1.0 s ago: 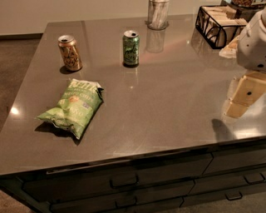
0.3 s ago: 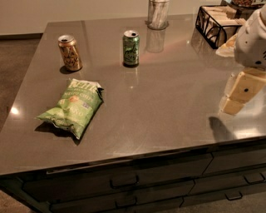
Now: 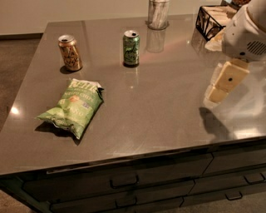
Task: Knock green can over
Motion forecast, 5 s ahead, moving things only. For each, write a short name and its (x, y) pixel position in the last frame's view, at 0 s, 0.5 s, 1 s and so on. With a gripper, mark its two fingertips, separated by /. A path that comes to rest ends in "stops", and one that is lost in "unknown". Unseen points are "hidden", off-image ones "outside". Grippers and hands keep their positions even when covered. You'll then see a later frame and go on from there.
green soda can: (131, 49) (131, 49) (131, 49) (131, 49) (131, 49) (130, 49) (129, 49) (130, 48) (135, 45) (139, 52) (144, 64)
robot gripper: (209, 106)/(207, 47) (184, 89)/(191, 40) (158, 75)/(175, 35) (137, 68)/(155, 32) (117, 61)/(136, 30) (117, 57)/(131, 34) (117, 53)/(127, 38) (119, 50)/(126, 39) (125, 47)/(130, 36) (129, 56)/(133, 45) (135, 69)/(138, 57)

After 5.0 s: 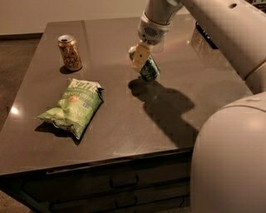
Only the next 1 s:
green soda can: (144, 64) (145, 70) (143, 73)
robot gripper: (135, 69)/(138, 57) (137, 78)/(139, 65) (138, 83)/(139, 69)

